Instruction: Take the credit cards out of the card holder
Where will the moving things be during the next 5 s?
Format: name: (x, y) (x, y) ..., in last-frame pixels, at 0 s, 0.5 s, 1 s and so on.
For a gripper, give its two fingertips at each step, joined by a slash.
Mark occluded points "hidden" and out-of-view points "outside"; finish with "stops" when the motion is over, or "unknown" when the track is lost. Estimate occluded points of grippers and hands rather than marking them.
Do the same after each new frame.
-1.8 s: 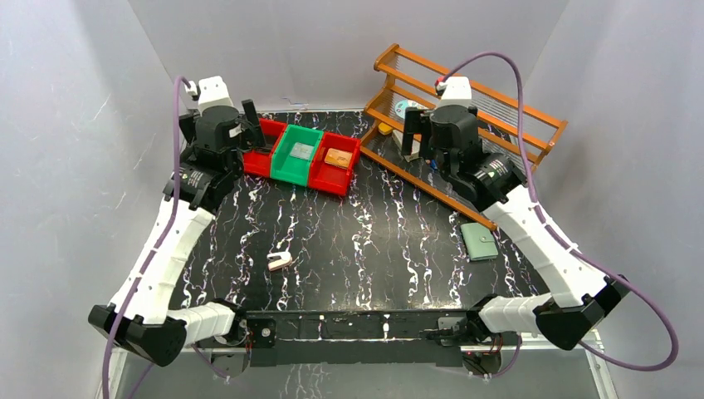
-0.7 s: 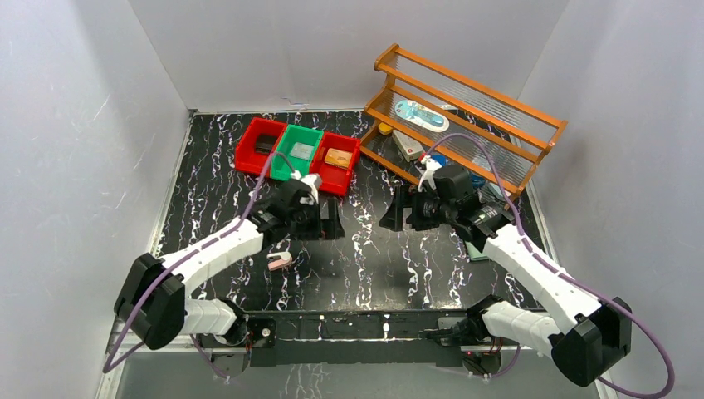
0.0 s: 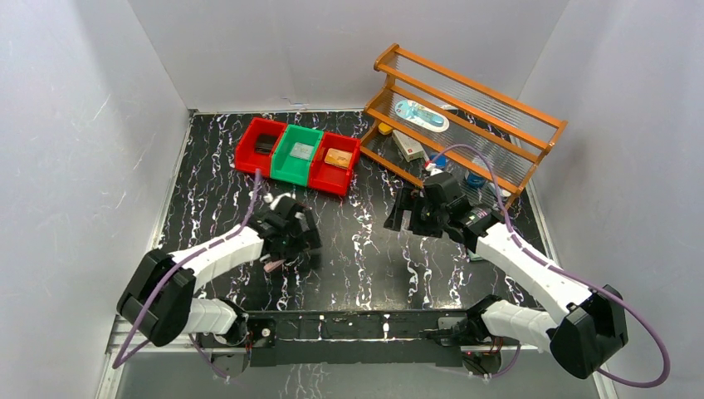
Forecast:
green card holder: (479, 241) (479, 241) (479, 241) (479, 241) (474, 237) hidden (470, 235) (466, 236) (391, 258) (377, 261) (353, 269)
small white and pink stapler: (273, 262) (253, 263) (242, 263) hidden (224, 265) stops
left gripper: (320, 246)/(304, 254) (297, 240)/(283, 251) (278, 236)/(265, 249) (266, 234)/(252, 249) (266, 229)/(251, 244) (270, 228)/(255, 241) (275, 228)/(259, 241) (277, 228)/(261, 240) (278, 228)/(262, 240) (282, 228)/(265, 239) (291, 227)/(271, 239)
right gripper: (385, 226)/(409, 231) (411, 227)/(431, 236) (435, 231)/(451, 241) (454, 238)/(469, 248) (437, 240)/(454, 250) (416, 239)/(435, 249) (434, 232)/(452, 240) (440, 237)/(456, 246) (361, 261)/(378, 267) (365, 245)/(383, 249) (346, 263)/(365, 266)

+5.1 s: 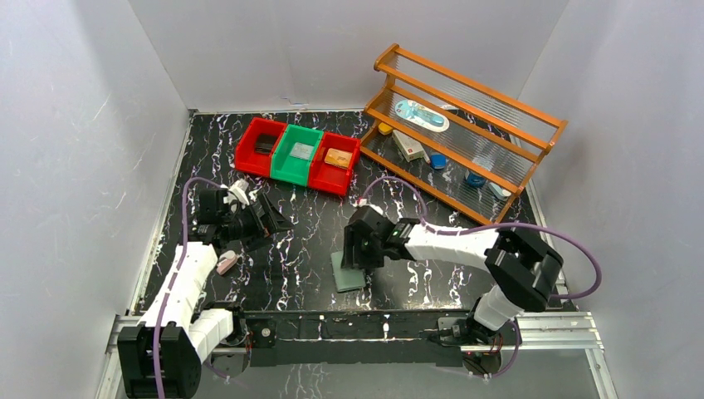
left gripper: (293, 227)/(273, 239) (314, 243)/(292, 250) (307, 254)/(291, 262) (314, 262)/(295, 267) (329, 277)/(312, 279) (330, 280)/(315, 281) (329, 280)/(315, 281) (328, 277)/(313, 278) (321, 268)/(305, 271) (307, 261)/(293, 267) (301, 260)/(287, 266)
right gripper: (342, 267)/(361, 270) (326, 267)/(345, 269) (324, 272)/(341, 276) (332, 275)/(348, 281) (342, 278)/(353, 282) (349, 280)/(357, 282) (358, 277)/(363, 280) (356, 274)/(361, 278) (351, 269)/(358, 274) (337, 204)/(350, 210) (334, 181)/(348, 187)

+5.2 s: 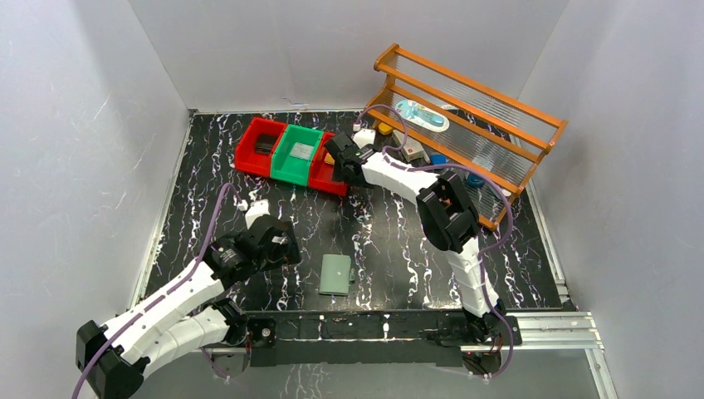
joined red and green bins: (297, 155) (303, 162) (309, 165) (309, 165) (310, 166) (315, 172) (333, 189) (335, 198) (335, 204) stops
right gripper: (334, 180)/(349, 185) (343, 189)/(357, 195) (367, 209)/(380, 214) (359, 202)/(372, 206) (343, 194)/(357, 199) (355, 203)/(366, 209) (377, 225)/(387, 229) (387, 228)/(396, 232) (389, 228)/(398, 230) (377, 229)/(393, 229) (338, 270)/(354, 272)

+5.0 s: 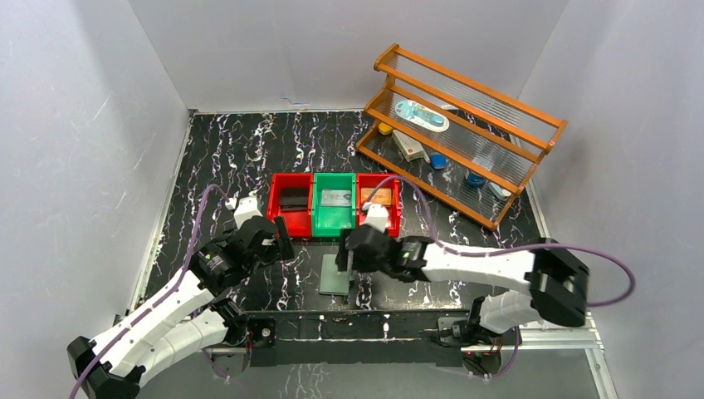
green card holder: (336, 274) (336, 274) (336, 274) (336, 274) (331, 272) (316, 273) (316, 273) (324, 273) stops
left gripper: (293, 258)/(277, 262) (290, 257)/(275, 261) (292, 258)/(277, 262) (295, 259)/(279, 263) (296, 259)/(280, 263) (295, 260)/(280, 263) (300, 261)/(284, 264) (322, 263)/(303, 265) (340, 265)/(317, 267) (345, 271)/(322, 272) (347, 279)/(328, 280)
right gripper: (338, 269)/(354, 271) (338, 276)/(351, 282) (351, 279)/(358, 282) (353, 276)/(358, 279) (343, 267)/(348, 271) (320, 262)/(325, 265) (336, 263)/(340, 266) (356, 268)/(360, 272) (360, 272)/(363, 275) (360, 268)/(364, 272) (360, 260)/(365, 265)

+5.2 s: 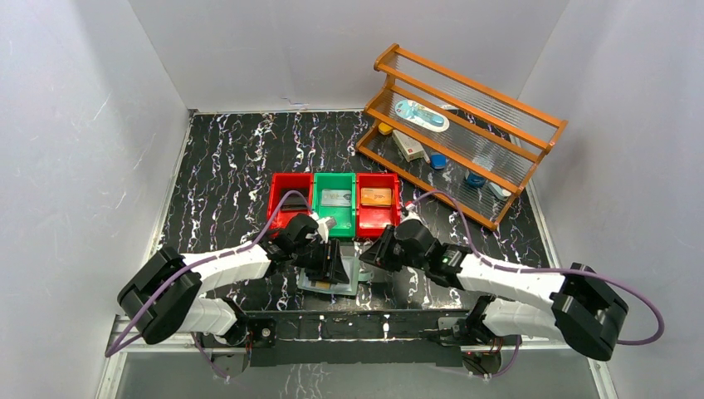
orange credit card: (321, 273) (321, 273) (323, 273) (325, 274) (329, 276) (330, 277) (331, 279) (332, 281) stops
left gripper: (348, 281)/(330, 282) (343, 281)/(328, 281) (331, 274)/(318, 276) (326, 275)/(316, 276) (328, 278)/(317, 279) (329, 280)/(318, 280) (329, 281)/(318, 281) (327, 282)/(316, 282) (327, 282)/(316, 282) (335, 276)/(321, 277) (336, 279)/(322, 279)
right gripper: (360, 258)/(365, 262) (342, 261)/(349, 265) (339, 269)/(346, 273) (336, 268)/(342, 272) (333, 269)/(339, 274) (334, 273)/(339, 278) (335, 276)/(340, 279) (336, 278)/(340, 281) (339, 280)/(342, 283) stops

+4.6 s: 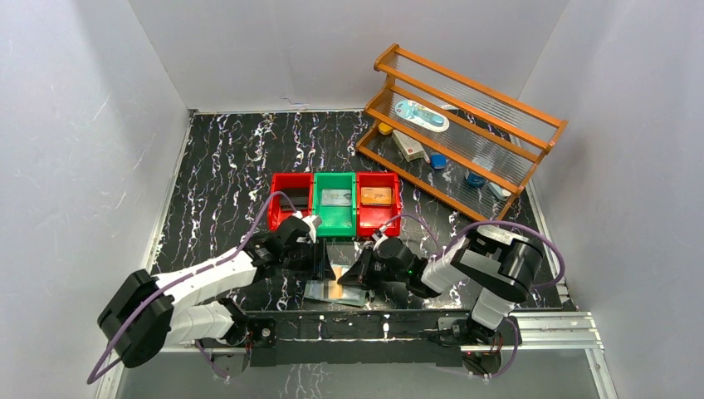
orange credit card: (334, 283) (336, 283) (339, 283) (340, 283) (340, 283) (341, 283) (344, 283) (348, 283) (348, 283) (352, 283) (367, 274)
right gripper: (338, 281)/(341, 284) (342, 282)/(345, 285) (346, 282)/(349, 285) (346, 282)/(350, 285) (345, 282)/(349, 285) (345, 282)/(349, 285) (347, 281)/(351, 285) (349, 280)/(353, 284) (345, 281)/(351, 284) (349, 281)/(354, 284) (366, 272)/(370, 276)

